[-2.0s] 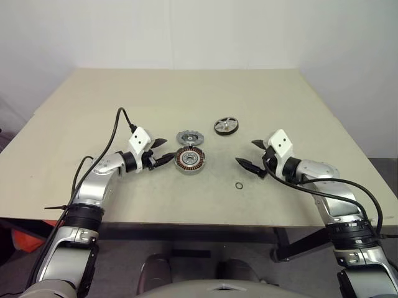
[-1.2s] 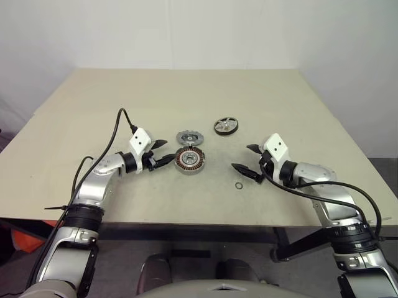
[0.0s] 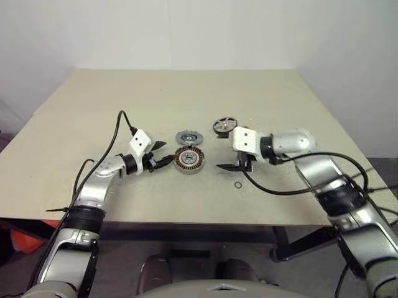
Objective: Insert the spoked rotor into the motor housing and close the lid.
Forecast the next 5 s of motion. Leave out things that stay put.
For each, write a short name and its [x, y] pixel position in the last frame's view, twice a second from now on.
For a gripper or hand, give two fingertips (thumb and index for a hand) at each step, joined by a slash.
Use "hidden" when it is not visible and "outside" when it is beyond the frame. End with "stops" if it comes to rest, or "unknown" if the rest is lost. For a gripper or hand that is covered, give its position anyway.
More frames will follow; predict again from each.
motor housing with copper coils: [190, 160] [190, 160] [186, 159] [191, 156] [199, 160] [204, 159] [204, 162] stops
grey motor lid: [190, 138] [190, 138] [184, 137] [196, 131] [197, 138] [200, 138] [194, 141] stops
small metal ring washer: [239, 185] [239, 185] [236, 184] [236, 184] [236, 184] [238, 184] [239, 184] [239, 184] [239, 184] [239, 184] [231, 178]
left gripper: [167, 143]/[175, 156] [164, 145]/[174, 156] [159, 143]/[170, 155] [160, 142]/[171, 153] [159, 141]/[171, 152] [160, 140]/[172, 151] [161, 141]/[173, 152] [167, 143]/[177, 155] [174, 146]/[183, 159] [182, 149]/[190, 164] [183, 150]/[190, 164]
right gripper: [217, 137]/[216, 166] [198, 146]/[207, 173] [190, 149]/[194, 169] [196, 146]/[200, 167] [206, 152]/[209, 171] [211, 153]/[214, 171] [215, 154]/[218, 175] [220, 157]/[220, 178] [230, 164]/[226, 184] [239, 171]/[232, 191] [231, 170]/[226, 183]

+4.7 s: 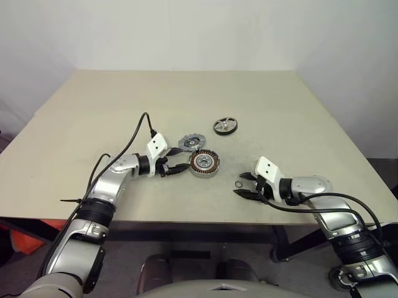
small metal ring washer: [239, 184] [225, 174] [212, 164] [202, 157] [203, 161] stops
right gripper: [239, 175]/[233, 191] [225, 166]/[221, 179] [212, 158]/[209, 167] [202, 152]/[200, 158] [204, 153]/[200, 164] [204, 149]/[199, 164] [203, 150]/[200, 159] [202, 156]/[201, 159] [203, 159]/[200, 162] [203, 156]/[201, 159] [204, 154]/[202, 157]

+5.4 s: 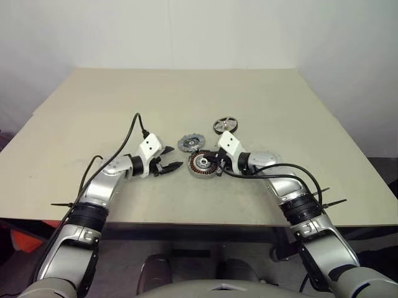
spoked rotor: [226, 126] [226, 126] [226, 126] [226, 126] [226, 126] [220, 126] [200, 158] [180, 190] [175, 191] stops
left gripper: [175, 149]/[183, 163] [173, 148]/[182, 162] [173, 148]/[182, 162] [173, 148]/[182, 162] [173, 148]/[182, 162] [173, 148]/[182, 162] [173, 149]/[182, 162] [173, 149]/[182, 162] [169, 150]/[177, 164] [168, 160]/[174, 174] [169, 173]/[173, 188]
right gripper: [205, 153]/[203, 156] [204, 148]/[202, 151] [205, 147]/[203, 149] [206, 147]/[204, 150] [219, 134]/[216, 137] [235, 125]/[231, 128] [239, 125]/[236, 127] [245, 125]/[238, 130] [248, 131]/[236, 143] [241, 145]/[230, 163] [229, 161]/[221, 183]
human hand: outside [380, 140]/[384, 148] [317, 126]/[320, 134] [236, 106]/[239, 115] [239, 109]/[244, 114] [222, 115]/[221, 117] [202, 146]/[194, 142] [187, 177]/[181, 171] [283, 135]/[288, 133] outside outside

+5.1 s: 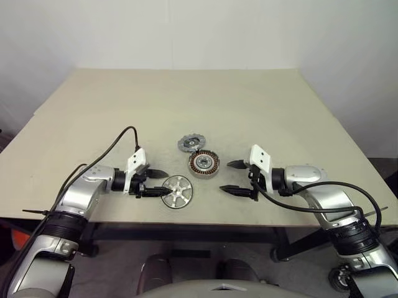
spoked rotor: [177, 191] [180, 192] [182, 191] [183, 190] [187, 178] [196, 161] [207, 157] [211, 158] [211, 161] stops
left gripper: [169, 176]/[172, 191] [173, 177]/[177, 187] [175, 177]/[179, 184] [177, 175]/[181, 180] [180, 163]/[184, 165] [188, 145]/[192, 147] [199, 141]/[203, 143] [201, 143]/[206, 146] stops
right gripper: [226, 165]/[220, 188] [227, 159]/[219, 180] [229, 158]/[220, 180] [230, 157]/[222, 179] [231, 157]/[223, 179] stops

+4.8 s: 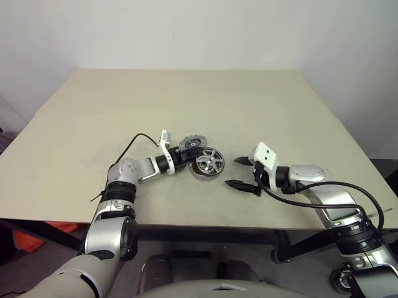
left gripper: [200, 148]/[205, 150] [198, 141]/[202, 144] [190, 153]/[195, 156] [188, 161]/[192, 166] [186, 163]/[190, 168] [184, 166]/[188, 171] stops
right gripper: [233, 160]/[225, 181] [233, 158]/[224, 179] [229, 150]/[220, 171] [215, 148]/[207, 171] [215, 151]/[205, 173] [211, 144]/[201, 165] [207, 139]/[198, 161] [205, 136]/[197, 158] [202, 138]/[196, 156] [200, 146]/[195, 160] [204, 148]/[198, 160]

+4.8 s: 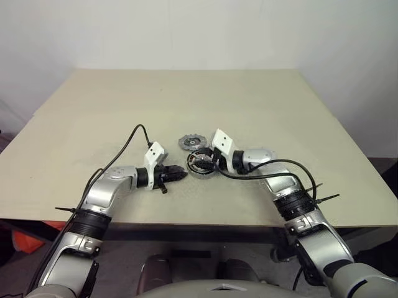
motor housing with copper coils: [203, 164] [203, 164] [201, 164] [201, 164] [198, 163] [196, 161] [198, 154] [192, 155] stops
grey motor lid: [192, 142] [193, 142] [191, 142] [190, 142] [188, 142] [195, 138] [220, 144] [220, 154] [219, 160] stops
spoked rotor: [203, 162] [204, 162] [202, 162] [201, 161] [198, 161] [196, 159] [198, 152] [191, 153] [187, 154] [189, 155] [191, 155]
left gripper: [184, 168]/[188, 174] [184, 168]/[188, 173] [183, 167]/[187, 172] [182, 168]/[186, 173] [182, 169]/[186, 175] [181, 169]/[185, 174] [179, 169]/[183, 173] [171, 167]/[176, 171] [166, 165]/[171, 169] [170, 164]/[174, 168] [173, 163]/[177, 167]
right gripper: [199, 151]/[193, 163] [211, 143]/[205, 156] [221, 150]/[222, 172] [216, 154]/[224, 179] [209, 152]/[220, 176] [206, 151]/[215, 171] [203, 149]/[209, 166] [194, 153]/[194, 166] [184, 152]/[182, 164] [194, 158]/[192, 165] [205, 173]/[203, 175]

